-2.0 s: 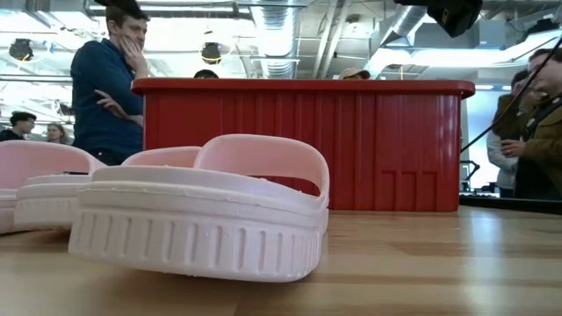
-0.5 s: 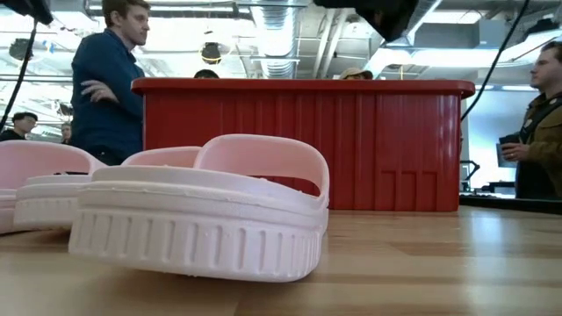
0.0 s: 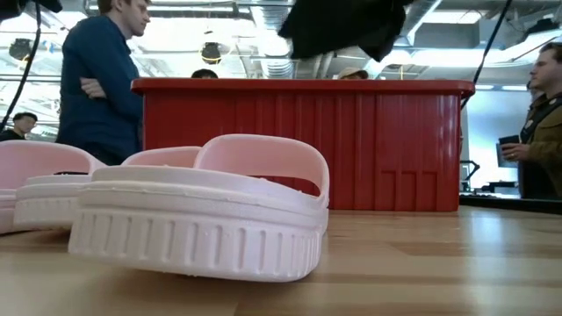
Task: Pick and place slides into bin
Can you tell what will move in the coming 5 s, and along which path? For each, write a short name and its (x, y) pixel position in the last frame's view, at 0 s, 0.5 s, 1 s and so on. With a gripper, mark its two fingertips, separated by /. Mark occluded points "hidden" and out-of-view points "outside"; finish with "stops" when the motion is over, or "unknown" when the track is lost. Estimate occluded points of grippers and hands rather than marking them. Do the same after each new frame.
pink slide sandal: (44, 184) (44, 184) (44, 184) (44, 184) (44, 184) (44, 184) (46, 180) (48, 172) (71, 92) (142, 48) (202, 29)
robot's left gripper: (56, 10)/(39, 4) (59, 7)/outside (5, 52)/outside (9, 91)/outside (36, 122)/(6, 126) (49, 138)/(18, 146) (72, 157)/(49, 169) (73, 153)/(73, 153) (96, 93)/(96, 93) (163, 30)/(163, 30) (222, 6)/(222, 6)
robot's right gripper: (285, 38)/(290, 57) (254, 57)/(264, 71) (284, 51)/(290, 63) (334, 46)/(338, 57) (376, 19)/(378, 29) (393, 1)/(395, 12) (400, 4)/(400, 15) (404, 6)/(404, 16) (407, 2)/(406, 13) (431, 1)/(426, 17) (451, 0)/(443, 18)

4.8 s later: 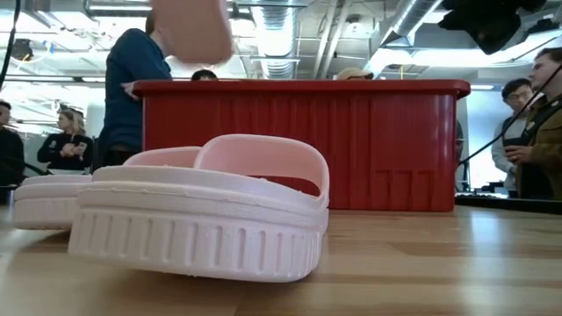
pink slide sandal: (192, 27) (218, 31) (238, 42) (251, 69) hidden hidden hidden hidden hidden hidden hidden
robot's left gripper: (198, 6)/(198, 6) (236, 13)/(236, 13) (249, 35)/(249, 35) (266, 77)/(266, 77) (269, 118)/(269, 118) (271, 130)/(271, 130) (277, 137)/(277, 137) (271, 142)/(271, 142) (269, 147)/(269, 147) (269, 156)/(269, 156) (271, 155)/(271, 155)
robot's right gripper: (447, 6)/(440, 22) outside/(442, 13) outside/(439, 9) outside/(435, 3) outside/(433, 6) outside/(427, 13) outside/(430, 10) outside/(431, 16) stops

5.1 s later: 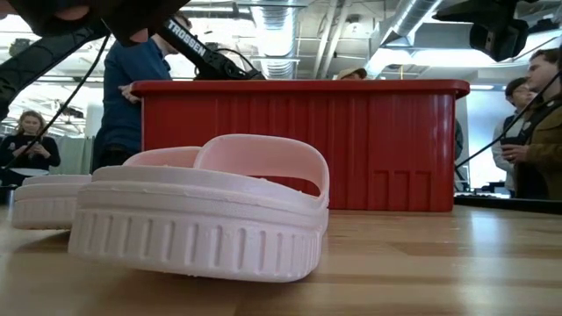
robot's left gripper: (272, 154)/(272, 154) (271, 154)/(271, 154) (271, 154)/(270, 156) (268, 157)/(267, 159) (268, 157)/(267, 159) (265, 159)/(265, 161) (264, 160)/(264, 162) stops

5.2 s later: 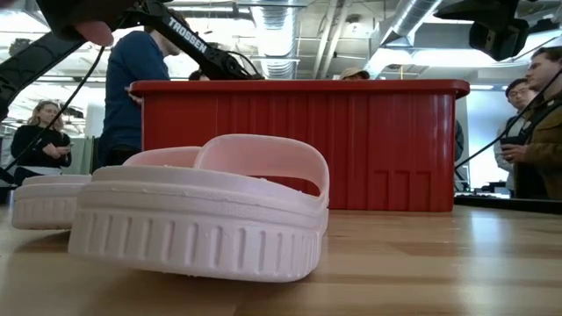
robot's left gripper: (262, 161)/(262, 162) (262, 161)/(259, 164) (261, 159)/(258, 163) (262, 160)/(259, 163) (269, 136)/(268, 138) (273, 99)/(273, 99) (257, 43)/(257, 41) outside outside outside outside
robot's right gripper: outside/(434, 12) outside/(434, 13) outside/(434, 13) outside/(435, 13) outside/(440, 9) outside/(446, 3) outside outside outside outside outside

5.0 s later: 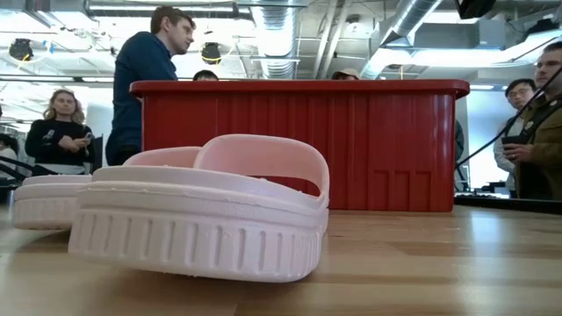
pink slide sandal: (112, 190) (112, 190) (112, 190) (112, 190) (112, 190) (112, 190) (112, 190) (112, 190) (112, 188) (110, 175) (112, 129)
robot's left gripper: outside outside (110, 5)/outside (117, 55)/(98, 50) (147, 98)/(133, 106) (171, 135)/(159, 148) (193, 142)/(185, 156) (196, 151)/(188, 164) (189, 164)/(183, 173) (190, 165)/(189, 165) (189, 143)/(189, 143)

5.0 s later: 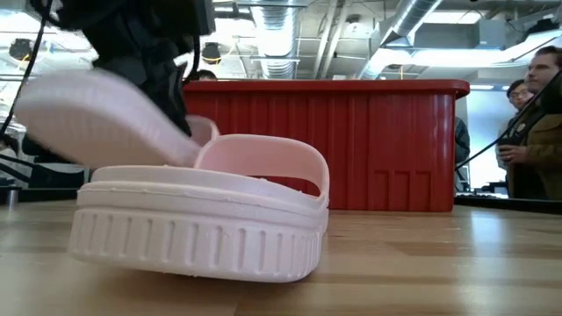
pink slide sandal: (112, 126) (150, 85) (187, 43) (208, 18) (202, 20) (215, 34) hidden hidden hidden hidden hidden
robot's left gripper: (189, 139)/(189, 139) (191, 66)/(191, 66) (206, 8)/(206, 8) outside outside (227, 31)/(227, 31) (243, 72)/(243, 72) (242, 104)/(242, 104) (235, 110)/(235, 110) (236, 124)/(236, 124) (230, 131)/(230, 131)

